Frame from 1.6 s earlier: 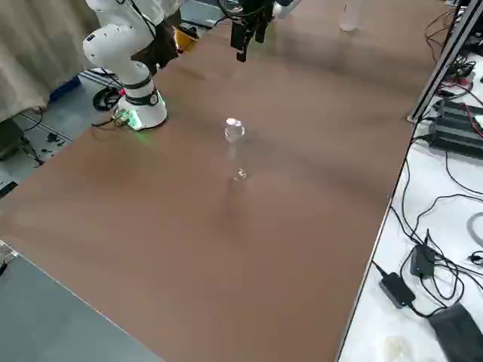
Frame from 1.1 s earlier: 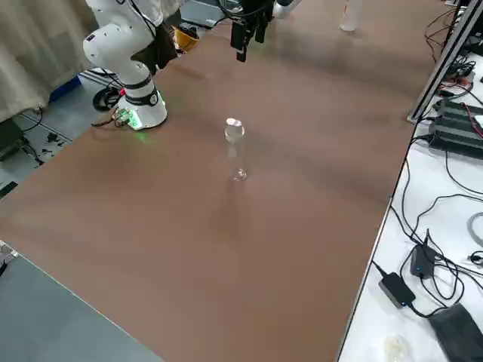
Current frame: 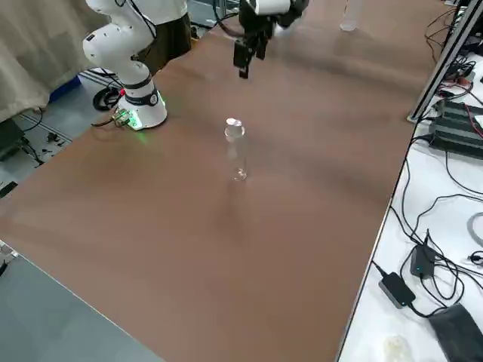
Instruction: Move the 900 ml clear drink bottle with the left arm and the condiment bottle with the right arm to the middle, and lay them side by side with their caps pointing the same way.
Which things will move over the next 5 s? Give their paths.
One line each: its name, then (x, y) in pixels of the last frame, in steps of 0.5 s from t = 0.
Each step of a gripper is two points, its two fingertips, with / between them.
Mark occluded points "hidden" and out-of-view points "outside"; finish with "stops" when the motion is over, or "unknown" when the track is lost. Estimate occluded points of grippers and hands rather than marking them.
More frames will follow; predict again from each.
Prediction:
slim clear bottle with white cap: (236, 149) (236, 149) (236, 149) (236, 149) (236, 149) (236, 149) (237, 150) (238, 150) (244, 145) (266, 122) (288, 98)
clear drink bottle with blue cap: (353, 3) (353, 3) (353, 3) (353, 3) (353, 3) (355, 3) (362, 0) (366, 2) (368, 6) (366, 19) (365, 31)
left gripper: (244, 77)/(260, 59) (236, 105)/(251, 86) (228, 134)/(241, 113) (228, 134)/(240, 115) (228, 134)/(240, 115) (229, 134)/(240, 117) (229, 135)/(239, 119) (232, 132)/(238, 121) (238, 125)/(243, 118) (261, 100)/(267, 94) (284, 75)/(292, 70)

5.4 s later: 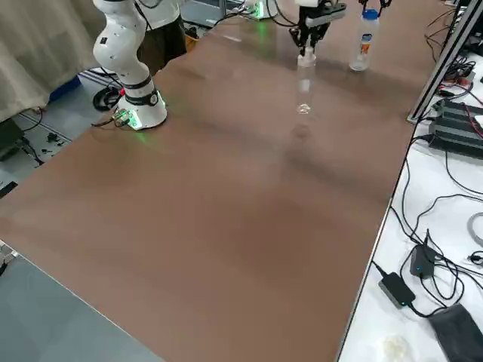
left gripper: (303, 54)/(312, 51) (304, 53)/(314, 51) (305, 52)/(315, 51) (306, 51)/(317, 51) (302, 51)/(317, 52) (299, 51)/(318, 53) (297, 50)/(316, 50) (298, 46)/(311, 41) (298, 43)/(307, 32) (301, 42)/(303, 29) (308, 45)/(299, 34)

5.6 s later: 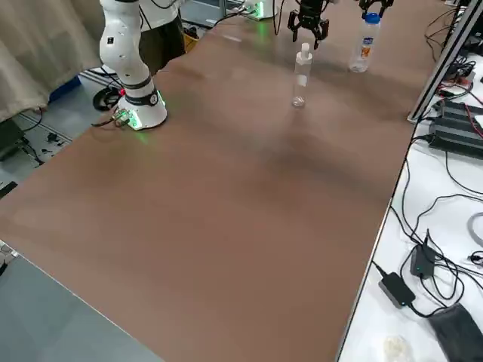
slim clear bottle with white cap: (302, 75) (302, 75) (302, 75) (301, 75) (299, 75) (298, 75) (300, 75) (301, 74) (305, 74) (310, 73) (314, 73)
clear drink bottle with blue cap: (365, 42) (366, 42) (366, 42) (361, 42) (353, 42) (347, 43) (344, 45) (341, 48) stops
left gripper: (315, 48)/(294, 41) (313, 51)/(295, 45) (311, 54)/(296, 50) (309, 55)/(296, 51) (306, 55)/(297, 49) (305, 55)/(299, 47) (305, 55)/(303, 47) (305, 55)/(306, 47) (309, 55)/(310, 47) (312, 54)/(313, 46) (316, 54)/(317, 46)
right gripper: (363, 17)/(381, 17) (364, 17)/(381, 16) (366, 17)/(382, 15) (363, 18)/(376, 14) (359, 19)/(366, 13) (355, 21)/(358, 13) (353, 24)/(353, 16) (350, 27)/(348, 18) (349, 26)/(348, 17) (347, 25)/(348, 17) (346, 23)/(348, 16)

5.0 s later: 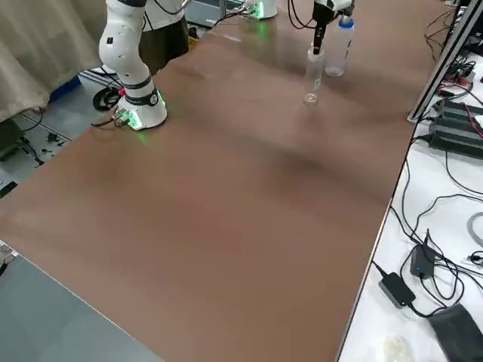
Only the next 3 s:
left gripper: (316, 54)/(317, 46) (317, 54)/(319, 45) (319, 54)/(320, 44) (321, 50)/(324, 39) (314, 46)/(319, 33) (288, 49)/(298, 33) (262, 51)/(278, 34)

